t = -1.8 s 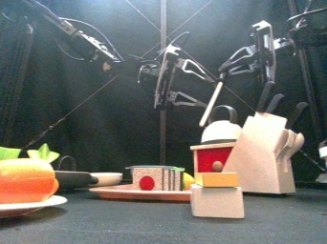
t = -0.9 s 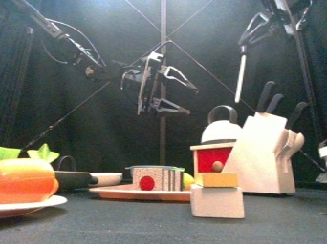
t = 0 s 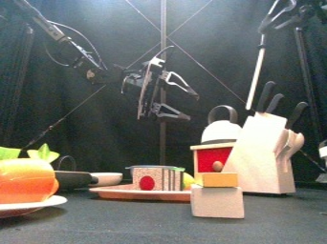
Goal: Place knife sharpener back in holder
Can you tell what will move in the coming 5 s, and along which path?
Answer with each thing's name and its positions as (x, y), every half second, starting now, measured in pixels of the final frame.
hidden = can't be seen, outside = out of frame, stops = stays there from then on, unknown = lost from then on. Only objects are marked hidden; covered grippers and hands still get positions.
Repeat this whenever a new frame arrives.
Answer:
knife sharpener with black handle: (258, 70) (275, 68) (283, 71) (281, 75) (278, 79) (274, 83) (259, 95) (253, 97) (251, 97) (249, 104) (245, 112)
wooden knife block: (262, 154) (262, 154) (262, 154) (259, 155) (255, 155) (250, 155) (229, 156) (222, 157) (221, 157) (225, 157) (228, 156)
orange tray: (148, 193) (148, 193) (148, 193) (148, 193) (148, 193) (148, 193) (144, 192) (142, 192) stops
toy cake slice with red dot: (157, 180) (157, 180) (157, 180) (157, 180) (157, 180) (157, 180) (153, 180) (150, 180) stops
yellow toy lemon: (184, 182) (184, 182) (184, 182) (184, 182) (184, 182) (184, 182) (176, 181) (171, 181) stops
robot's left gripper: (182, 103) (183, 107) (185, 110) (186, 112) (186, 112) (186, 114) (186, 114) (189, 133) (196, 142) (199, 142) (203, 143)
robot's right gripper: (273, 18) (294, 7) (300, 16) (300, 18) (299, 24) (294, 32) (284, 47) (279, 53) (276, 54) (273, 57) (267, 67)

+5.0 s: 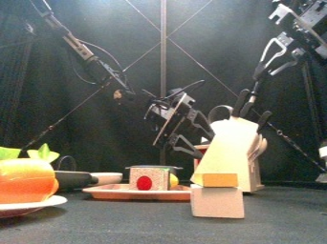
knife sharpener with black handle: (245, 112) (243, 117) (243, 117) (244, 118) (245, 118) (246, 118) (246, 118) (246, 119) (246, 121) stops
wooden knife block: (228, 156) (229, 156) (231, 156) (233, 156) (233, 156) (234, 156) (234, 156) (235, 156) (237, 155) stops
robot's right gripper: (267, 67) (261, 78) (259, 80) (253, 73) (260, 70) (277, 59) (272, 66) (267, 75) (272, 68) (268, 74) (269, 72)

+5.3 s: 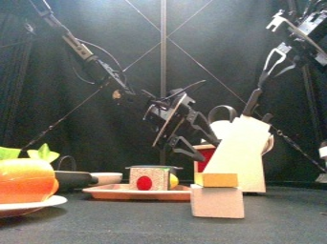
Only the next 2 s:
robot's left gripper: (202, 144) (202, 145) (202, 145) (199, 135) (193, 130)
robot's right gripper: (269, 73) (267, 78) (261, 83) (264, 82) (261, 88)

